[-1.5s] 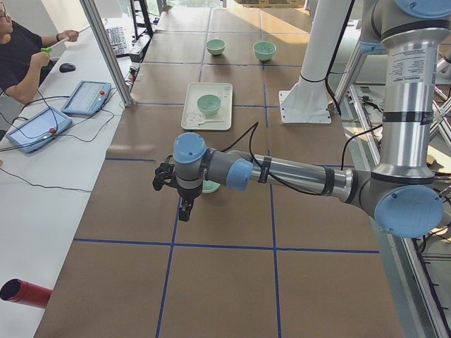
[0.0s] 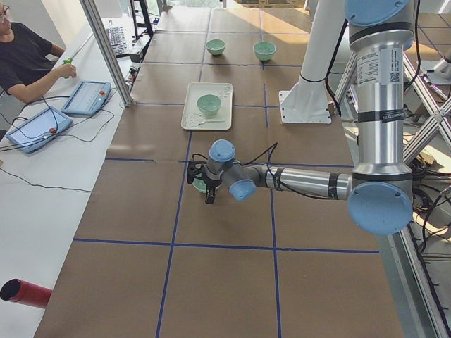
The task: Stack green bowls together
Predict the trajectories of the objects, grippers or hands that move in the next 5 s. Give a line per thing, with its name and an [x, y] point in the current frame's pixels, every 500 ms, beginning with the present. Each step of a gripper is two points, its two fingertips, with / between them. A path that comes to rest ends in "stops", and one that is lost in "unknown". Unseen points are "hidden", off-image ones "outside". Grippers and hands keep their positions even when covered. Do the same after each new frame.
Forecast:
green bowl: [206, 183] [206, 183] [206, 182] [206, 173] [203, 155] [196, 134] [190, 123] [192, 109] [199, 97] [203, 96] [206, 98]
green bowl: [216, 47] [216, 47] [216, 47] [216, 47] [216, 47] [216, 47] [216, 47] [217, 48] [213, 44] [211, 42] [208, 39]
robot's left gripper: [207, 201]/[208, 183] [207, 201]/[208, 185] [205, 194]/[205, 190] [209, 185]/[209, 184] [207, 165]/[207, 164] [200, 146]/[200, 145] [196, 133]/[196, 132] [197, 118]/[196, 117] [204, 106]/[203, 105] [211, 103]/[211, 103] [213, 106]/[212, 105]
robot's right gripper: [221, 3]/outside [220, 5]/[220, 1] [219, 12]/[220, 8] [220, 23]/[221, 18] [219, 36]/[221, 30] [218, 44]/[220, 38] [217, 47]/[218, 43] [219, 46]/[219, 46] [215, 43]/[216, 43] [212, 40]/[212, 40] [210, 38]/[210, 38]

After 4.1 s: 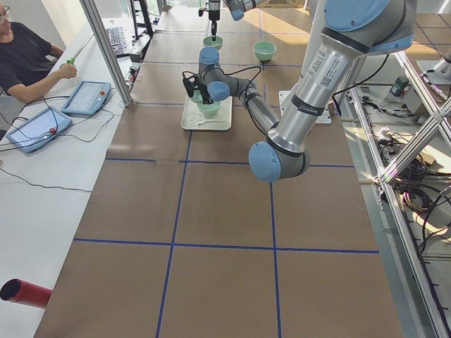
green bowl: [200, 95] [203, 97] [207, 98] [208, 100] [208, 101] [209, 103] hidden hidden hidden hidden hidden
green bowl: [213, 44] [210, 41] [208, 39] [207, 39] [206, 39] [206, 40] [206, 54] [207, 67] [207, 79] [208, 84] [209, 89]
robot's left gripper: [205, 104]/[204, 104] [212, 104]/[211, 103] [213, 106]/[212, 106] [213, 107]/[213, 107] [213, 111]/[211, 105] [210, 111]/[204, 98] [202, 108]/[197, 94] [191, 120]/[190, 105] [182, 138]/[183, 123] [177, 149]/[179, 134] [176, 152]/[179, 136]
robot's right gripper: [215, 42]/[215, 42] [211, 39]/[211, 39] [210, 38]/[210, 38] [210, 38]/[210, 38] [209, 38]/[210, 38] [208, 38]/[208, 38] [205, 48]/[205, 48] [204, 62]/[204, 61] [209, 79]/[210, 79] [213, 88]/[213, 88] [212, 90]/[212, 90]

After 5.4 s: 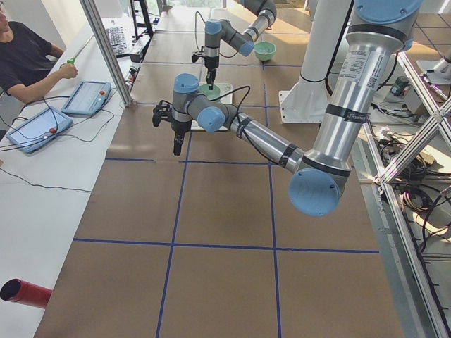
robot's left gripper: [177, 154]/[180, 138] [177, 155]/[180, 139] [176, 157]/[179, 141] [176, 174]/[182, 156] [179, 209]/[186, 188] [185, 239]/[191, 216] [190, 249]/[195, 224] stops
robot's right gripper: [211, 91]/[211, 90] [210, 92]/[212, 88] [206, 84]/[211, 77] [206, 63]/[208, 55] [209, 40]/[208, 33] [216, 20]/[213, 15] [220, 15]/[218, 10] [220, 10]/[219, 6] [219, 3]/outside stops

